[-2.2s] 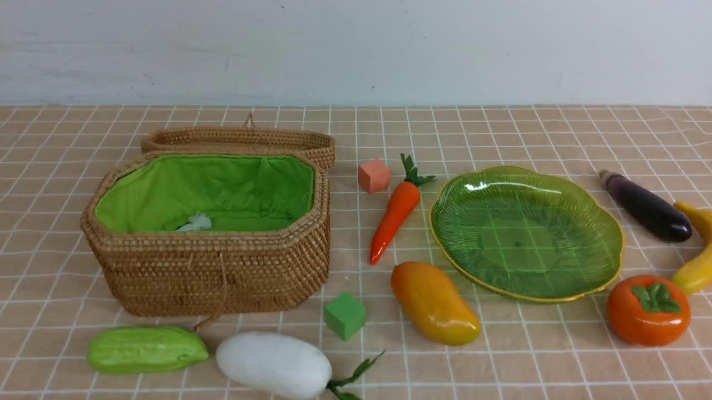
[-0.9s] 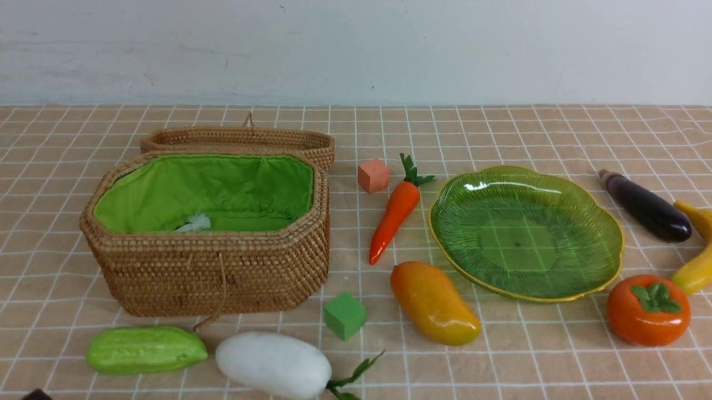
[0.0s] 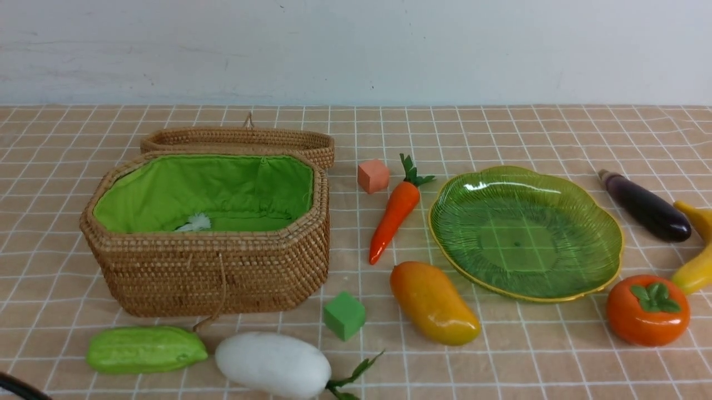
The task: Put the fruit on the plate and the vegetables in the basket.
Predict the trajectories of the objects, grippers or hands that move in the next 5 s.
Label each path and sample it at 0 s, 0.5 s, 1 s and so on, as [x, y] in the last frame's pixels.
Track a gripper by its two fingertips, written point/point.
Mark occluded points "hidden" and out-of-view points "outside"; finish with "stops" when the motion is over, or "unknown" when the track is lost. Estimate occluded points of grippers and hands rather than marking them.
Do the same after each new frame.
green gourd: [147, 349] [147, 349] [147, 349] [147, 349] [147, 349] [134, 356] [98, 339] [65, 293] hidden hidden hidden
white radish: [280, 366] [280, 366] [280, 366] [280, 366] [280, 366] [280, 366] [280, 366] [280, 366] [280, 366] [271, 370] [254, 377]
robot's left gripper: outside [101, 387]/[101, 387] [153, 363]/[153, 363] [134, 351]/[137, 387] [160, 334]/[159, 388] [165, 324]/[164, 376] [115, 377]/outside [125, 132]/[149, 179] [211, 151]/[228, 210] [204, 252]/[222, 270] [307, 352]/outside

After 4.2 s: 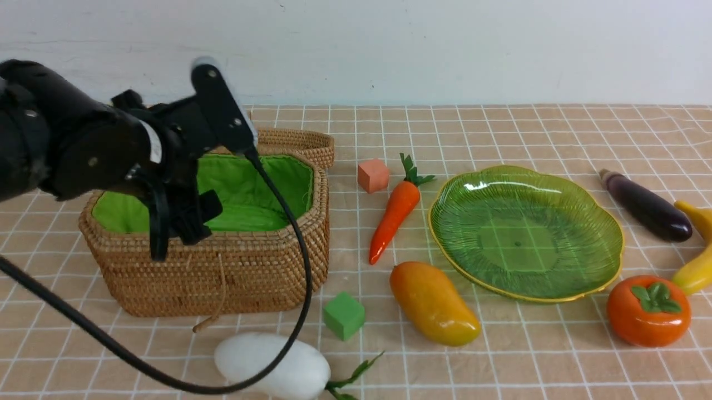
white radish: [280, 366] [264, 373] [248, 380] [231, 388] [229, 308] [226, 228] [227, 239] stops
robot's left gripper: [177, 155]/[209, 207] outside [309, 344]/outside [286, 382]/[286, 382] [221, 81]/[221, 81] [228, 150]/[239, 178] [287, 183]/[321, 209] [420, 274]/[427, 283] [404, 245]/[429, 258] [269, 212]/[269, 212] [126, 288]/[126, 288]
robot's right gripper: outside outside outside outside outside outside outside outside outside [596, 353]/[601, 353] [431, 282]/[451, 273]

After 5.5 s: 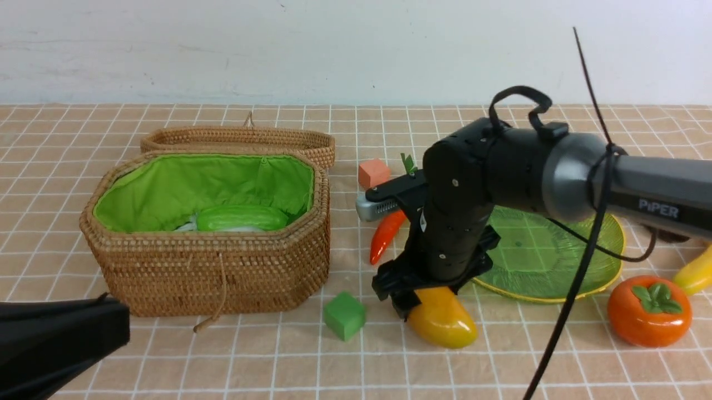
yellow-orange mango: [435, 308] [472, 276] [510, 244] [534, 219] [503, 220] [493, 218] [513, 210] [514, 208] [498, 214] stops
orange carrot: [397, 212] [397, 212] [397, 212] [397, 212] [397, 212] [395, 212] [388, 211] [399, 182] [184, 141] [211, 188] [221, 207]
salmon-orange cube: [374, 176] [374, 176] [374, 176] [374, 176] [374, 176] [374, 176] [374, 176] [355, 176] stops
robot's left gripper: [122, 319]/[122, 319] [122, 318]/[122, 318] [124, 274]/[124, 274] [122, 254]/[122, 254] [122, 253]/[122, 253] [123, 258]/[123, 258] [123, 259]/[123, 260] [121, 263]/[122, 264] [6, 251]/[7, 252] [11, 266]/[12, 267] [187, 371]/[188, 373]
robot's right gripper: [399, 311]/[446, 286] [396, 314]/[439, 293] [493, 191]/[543, 188] [508, 207]/[561, 210] [369, 186]/[409, 188] [363, 215]/[402, 217] [369, 230]/[395, 231] [394, 196]/[415, 197] [232, 186]/[242, 163] [235, 198]/[261, 148] [506, 108]/[509, 107]

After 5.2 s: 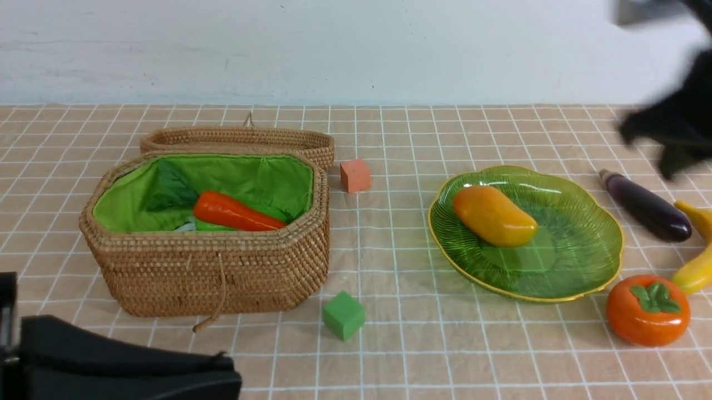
orange persimmon: [649, 310] [648, 309] [650, 312] [635, 295] [581, 236] [585, 251] [583, 253] [581, 255] [580, 257] [579, 258] [574, 260]
yellow banana: [703, 249] [703, 249] [703, 249] [703, 249] [703, 249] [703, 249] [706, 220] [708, 192] [664, 179] [567, 191] [545, 209]
purple eggplant: [647, 208] [647, 208] [647, 208] [647, 208] [647, 208] [647, 208] [635, 211] [624, 214] [616, 216] stops
robot's left gripper: [228, 381]/[229, 384] [233, 382]/[235, 386] [233, 382]/[235, 387] [233, 377]/[235, 383] [234, 317]/[237, 323] [234, 305]/[237, 311] [233, 283]/[236, 289] stops
robot's right gripper: [663, 173]/[665, 173] [651, 283]/[706, 313] [627, 294]/[677, 321] [632, 289]/[673, 313] [553, 217]/[593, 226] [642, 202]/[692, 217] [696, 259]/outside [708, 280]/outside [660, 165]/[689, 160] [586, 212]/[607, 203] [603, 196]/[641, 178]

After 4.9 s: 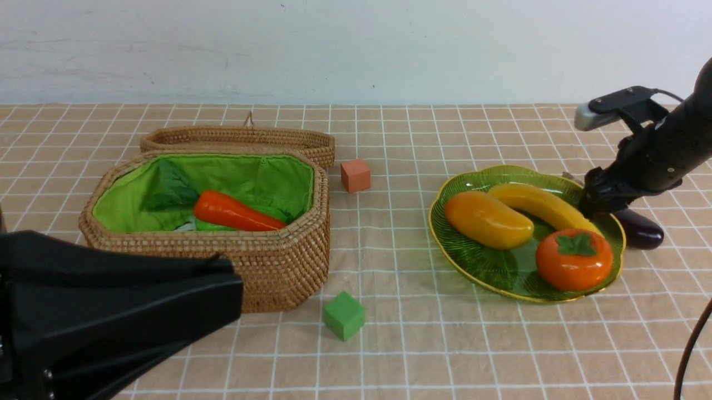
purple eggplant: [616, 216] [616, 216] [616, 216] [615, 216] [532, 199] [331, 159] [169, 127] hidden hidden hidden hidden
robot's left gripper: [233, 285]/[236, 292] [230, 281]/[233, 288] [226, 262]/[230, 269] [213, 198]/[218, 205] [212, 196]/[218, 204] [145, 200]/[152, 203] [13, 203]/[22, 203] [48, 234]/[56, 236] [53, 330]/[58, 335] [78, 375]/[85, 382] [79, 378]/[87, 386]
robot's right gripper: [584, 211]/[620, 195] [657, 220]/[687, 201] [635, 238]/[657, 215] [622, 254]/[640, 231] [625, 250]/[641, 232] [522, 149]/[539, 126] [209, 204]/[222, 163] [259, 164]/[285, 105] [534, 217]/[544, 211] outside outside

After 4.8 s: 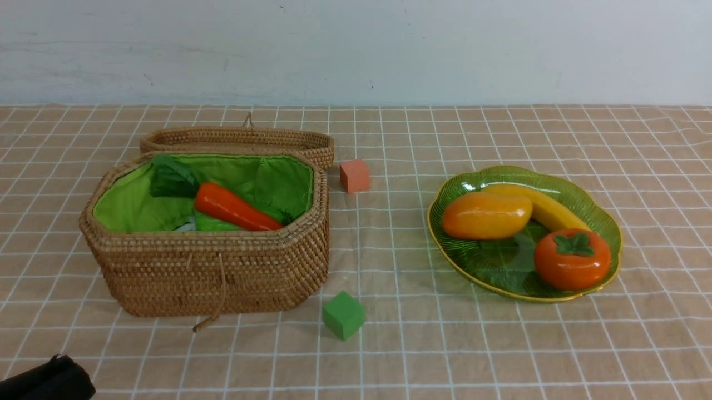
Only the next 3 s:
robot's left gripper: [78, 376]/[85, 383] [79, 379]/[88, 387] [79, 379]/[90, 389] [78, 377]/[90, 389] [10, 388]/[10, 388] outside outside

